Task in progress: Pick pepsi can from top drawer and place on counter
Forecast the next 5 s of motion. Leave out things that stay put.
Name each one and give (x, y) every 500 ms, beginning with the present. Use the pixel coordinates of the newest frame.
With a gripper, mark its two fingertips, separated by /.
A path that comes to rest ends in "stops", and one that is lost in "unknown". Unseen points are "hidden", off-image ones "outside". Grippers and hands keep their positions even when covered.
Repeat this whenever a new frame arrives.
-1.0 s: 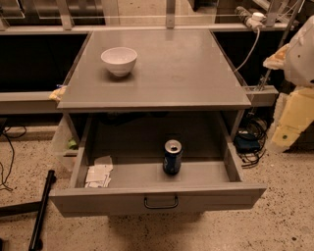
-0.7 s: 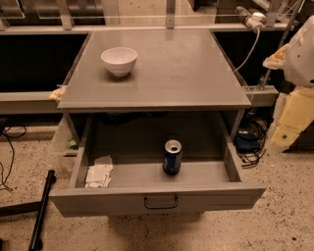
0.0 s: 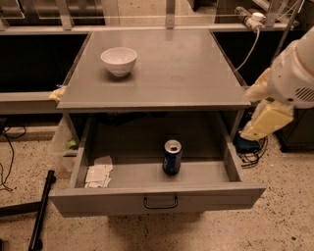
robot gripper with yellow fingers: (243, 136)/(246, 96) (225, 137)/(226, 114) (207, 138)/(206, 131) (205, 141)/(205, 134) (204, 148)/(203, 142) (199, 154)/(201, 140) (191, 169)/(199, 129) (184, 172)/(192, 131) (177, 175)/(185, 133) (169, 176)/(178, 137) (163, 171)/(172, 138)

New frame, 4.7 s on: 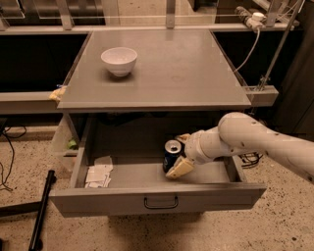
blue Pepsi can: (172, 157) (168, 156) (170, 153) (177, 145) (186, 127) (185, 100) (178, 91) (170, 80) (165, 77) (162, 75) (162, 75)
robot gripper with yellow fingers: (167, 176)/(176, 138) (162, 168)/(170, 139) (163, 163)/(171, 137) (168, 155)/(177, 128) (178, 138)/(187, 108) (174, 112)/(185, 81) (168, 102)/(180, 72) (161, 91)/(173, 61) (156, 86)/(168, 59) (153, 82)/(165, 58) (153, 82)/(165, 58)

